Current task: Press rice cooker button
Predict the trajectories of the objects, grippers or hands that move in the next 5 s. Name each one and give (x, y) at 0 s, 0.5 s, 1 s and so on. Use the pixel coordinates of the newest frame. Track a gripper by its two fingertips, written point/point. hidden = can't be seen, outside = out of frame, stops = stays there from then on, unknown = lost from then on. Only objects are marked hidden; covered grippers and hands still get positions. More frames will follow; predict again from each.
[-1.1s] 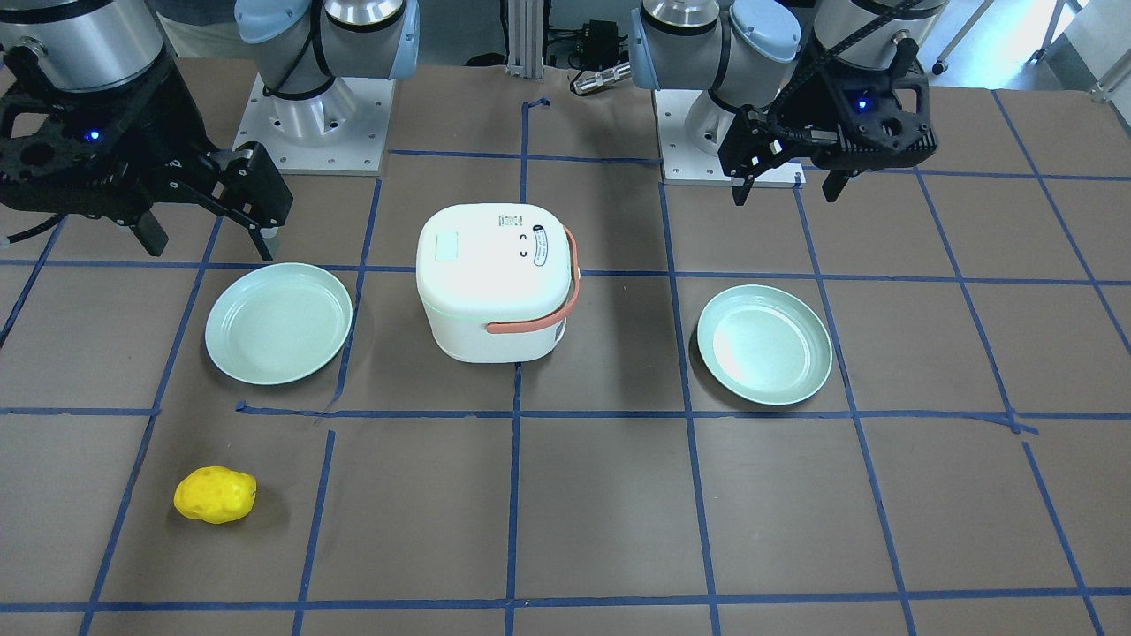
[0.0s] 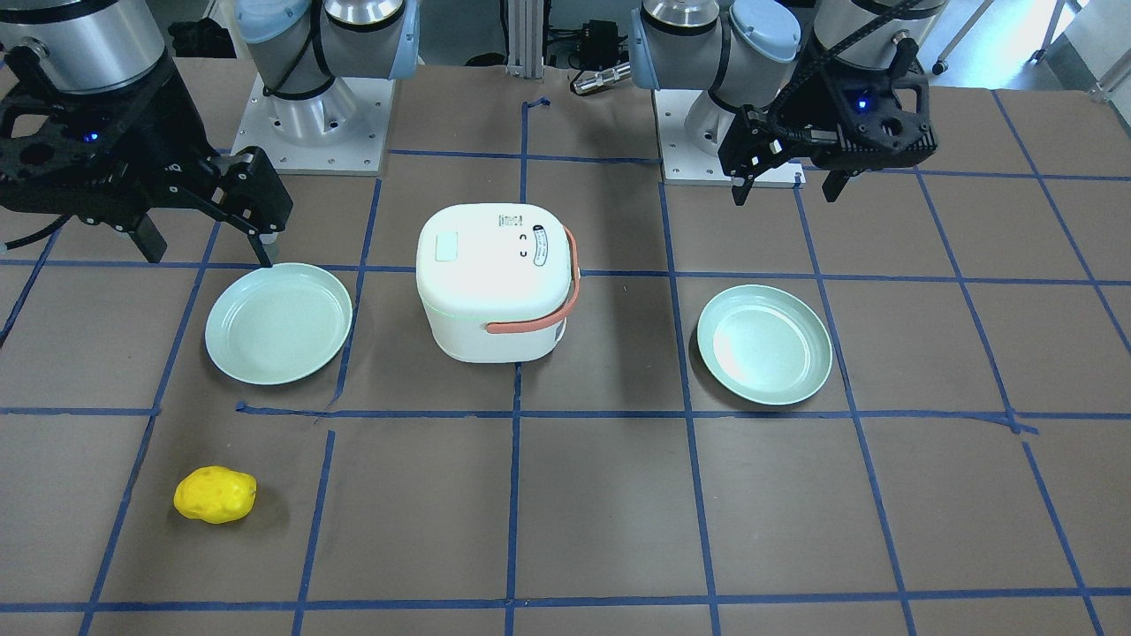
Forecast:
white rice cooker lid: (495, 258) (495, 258) (495, 258) (495, 258) (495, 258) (495, 258) (495, 258) (495, 258) (524, 234) (557, 207) (561, 207)
robot's right gripper: (266, 261)/(163, 255) (267, 260)/(164, 254) (268, 260)/(165, 254) (277, 260)/(179, 255) (335, 259)/(308, 259) (410, 252)/(410, 252) (433, 254)/(433, 254) (437, 254)/(437, 254) (444, 254)/(397, 255) (363, 245)/(272, 239) (292, 242)/(193, 234)

